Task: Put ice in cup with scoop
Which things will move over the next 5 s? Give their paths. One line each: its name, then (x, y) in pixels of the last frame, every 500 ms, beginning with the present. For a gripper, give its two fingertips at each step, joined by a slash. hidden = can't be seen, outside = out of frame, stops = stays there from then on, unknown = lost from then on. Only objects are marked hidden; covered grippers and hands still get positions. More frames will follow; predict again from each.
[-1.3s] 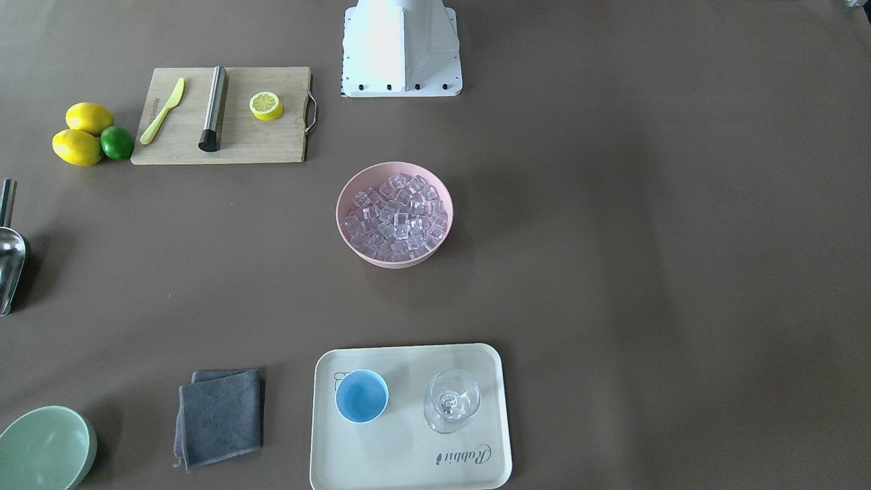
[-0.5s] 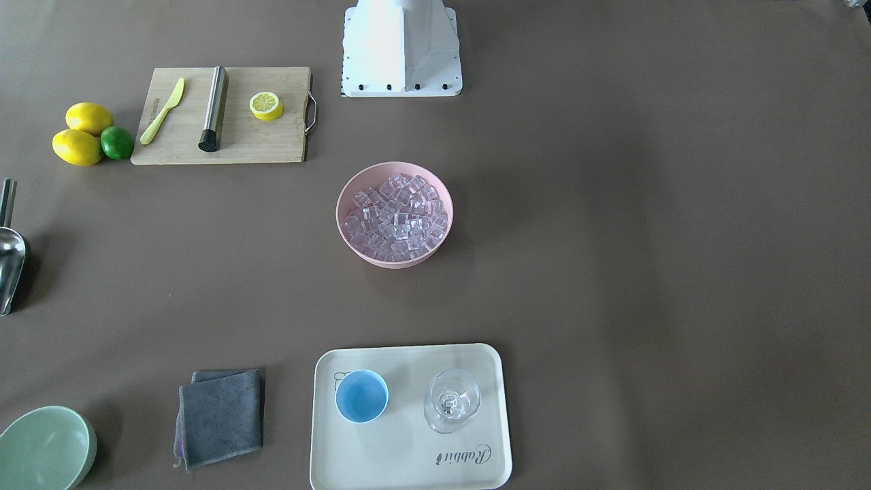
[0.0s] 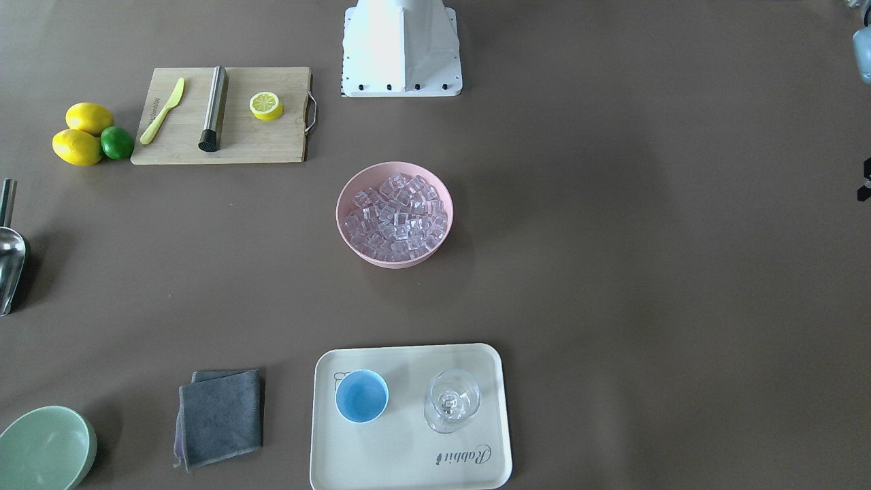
metal ice scoop: (7, 257) (7, 257) (7, 257) (7, 257) (7, 257) (7, 257) (8, 258) (11, 254) (17, 239) (38, 227) (60, 215)
robot's left gripper: outside/(857, 197) (736, 236)/(692, 198) (588, 227)/(566, 185) (529, 232)/(519, 191) (496, 227)/(490, 187) (476, 227)/(466, 188) (461, 229)/(451, 190) (447, 233)/(438, 194) (448, 239)/(441, 199) stops
robot's right gripper: outside outside outside (5, 176)/outside (23, 190)/outside (39, 201)/outside (31, 202)/(15, 204) (33, 198)/(22, 199) (35, 176)/(23, 178) (38, 170)/(25, 174) (51, 164)/(39, 171)

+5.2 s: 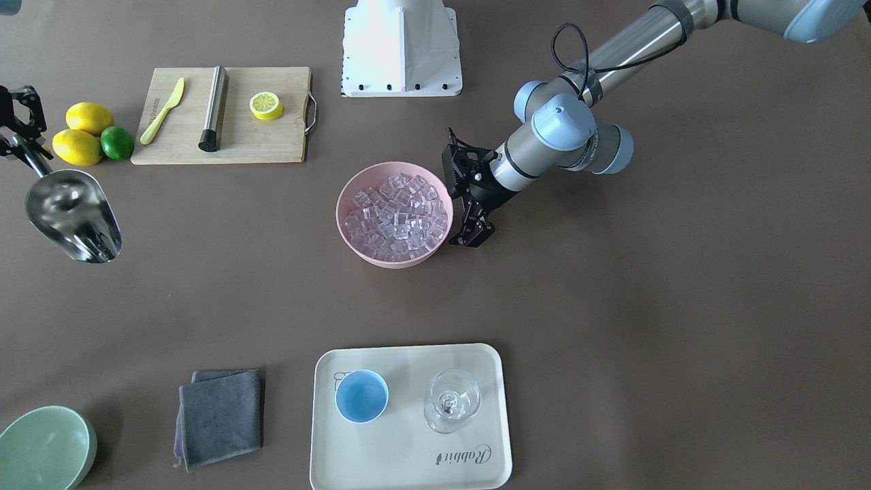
metal ice scoop: (69, 210) (144, 207) (218, 205) (258, 191) (292, 176) (306, 182) (321, 188) (331, 190) (342, 192) (351, 198) (355, 202)
robot's right gripper: (53, 158)/(40, 166) (93, 167)/(82, 176) (161, 161)/(151, 171) (209, 144)/(200, 154) (221, 134)/(214, 144) (232, 138)/(227, 148) (253, 147)/(248, 158) (262, 149)/(258, 159) (279, 152)/(276, 162) (297, 166)/(295, 175) (301, 178)/(299, 187)

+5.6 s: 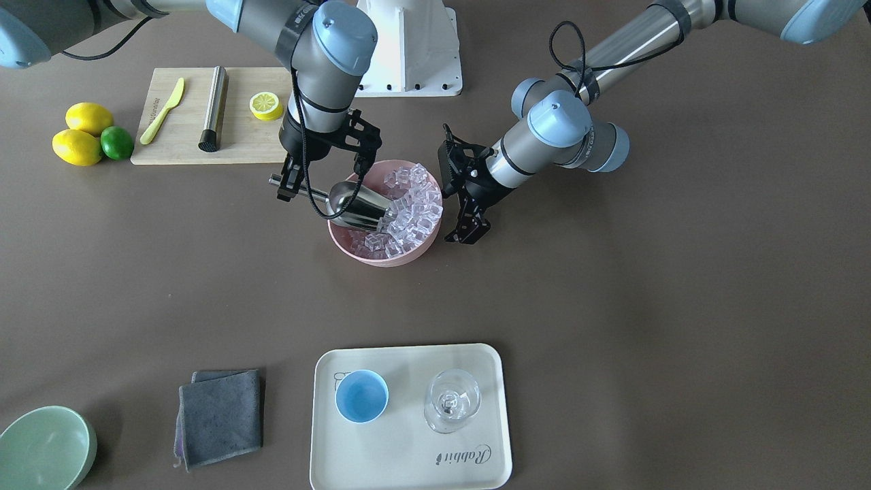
metal ice scoop: (359, 207) (364, 209) (368, 210) (367, 209) (361, 206) (357, 206) (353, 207) (348, 219) (332, 272) (316, 325) (308, 358)
clear ice cube: (422, 231) (427, 236) (432, 242) (455, 256) (491, 276) stops
clear ice cube: (403, 219) (403, 219) (403, 219) (398, 218) (391, 215) (388, 216) (385, 218) (379, 230) (359, 285) (338, 340) (327, 375)
cluster of clear ice cubes: (397, 220) (398, 220) (399, 220) (393, 218) (383, 212) (379, 213) (375, 215) (368, 228) (350, 281) (332, 335) (322, 370)
robot's left gripper: (444, 242)/(437, 201) (435, 241)/(429, 200) (433, 241)/(426, 200) (432, 240)/(426, 199) (433, 241)/(427, 200) (436, 241)/(430, 200) (443, 242)/(436, 202) (451, 242)/(443, 202) (464, 239)/(455, 199) (498, 242)/(485, 199) (540, 245)/(516, 202)
robot's right gripper: (288, 189)/(285, 197) (294, 189)/(291, 198) (306, 191)/(301, 200) (307, 189)/(303, 197) (296, 182)/(291, 190) (293, 179)/(288, 188) (286, 178)/(280, 187) (283, 185)/(275, 194) (270, 223)/(261, 232) (262, 271)/(251, 280) (266, 290)/(255, 298)

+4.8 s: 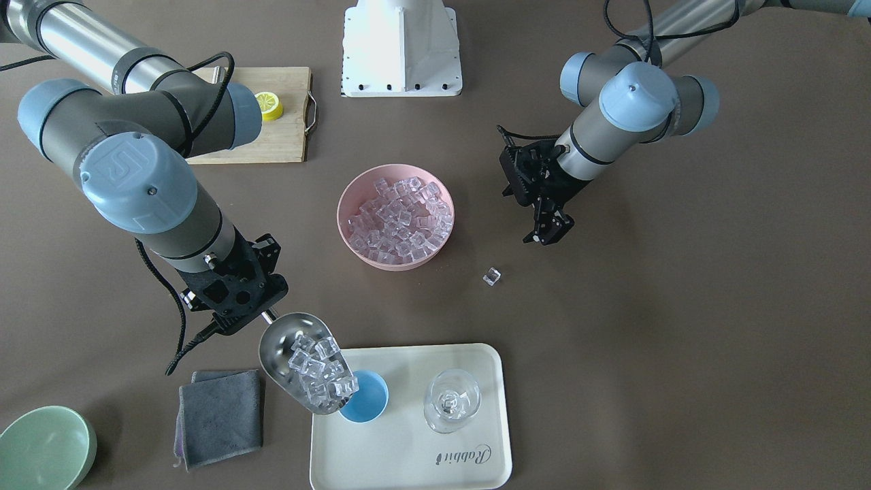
metal ice scoop: (306, 359) (310, 357) (312, 355) (309, 353) (308, 354) (308, 359) (308, 364) (304, 357) (300, 347) (214, 319) (124, 290)
clear ice cube: (325, 376) (329, 374) (331, 372) (329, 371) (331, 376) (348, 398) (365, 420) (381, 440) (398, 461) stops
cluster of clear ice cubes: (320, 370) (325, 369) (327, 367) (324, 365) (325, 367) (339, 383) (353, 399) (358, 403) stops
robot's left gripper: (524, 242)/(505, 199) (593, 256)/(552, 219) (670, 260)/(617, 233) (757, 256)/(699, 240) outside/(822, 238) outside/(868, 228) outside outside outside stops
robot's right gripper: (262, 287)/(251, 295) (266, 287)/(255, 296) (264, 281)/(254, 290) (261, 274)/(251, 283) (249, 281)/(237, 290) (249, 285)/(237, 295) (250, 287)/(238, 297) (249, 285)/(237, 294) (239, 270)/(227, 279) (193, 235)/(180, 242) (125, 205)/(111, 208)

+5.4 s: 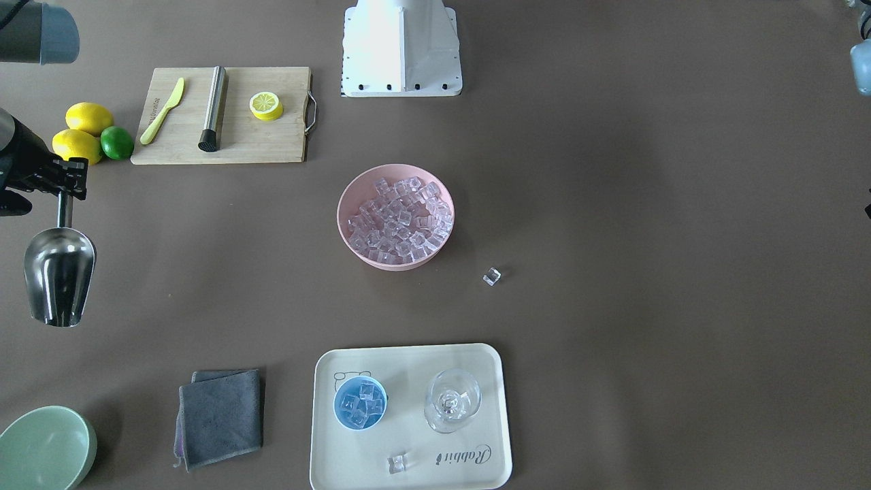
metal ice scoop: (60, 270) (45, 273) (31, 276) stops
robot's left gripper: outside/(870, 214) outside/(864, 215) outside/(861, 215) outside/(855, 216) outside/(853, 216) outside/(853, 216) outside/(853, 216) outside/(853, 217) outside/(848, 217) stops
robot's right gripper: (87, 195)/(74, 196) (70, 208)/(58, 207) (66, 207)/(55, 207) (68, 205)/(57, 205) (77, 203)/(54, 202) (89, 191)/(40, 190) (46, 178)/outside outside outside outside outside

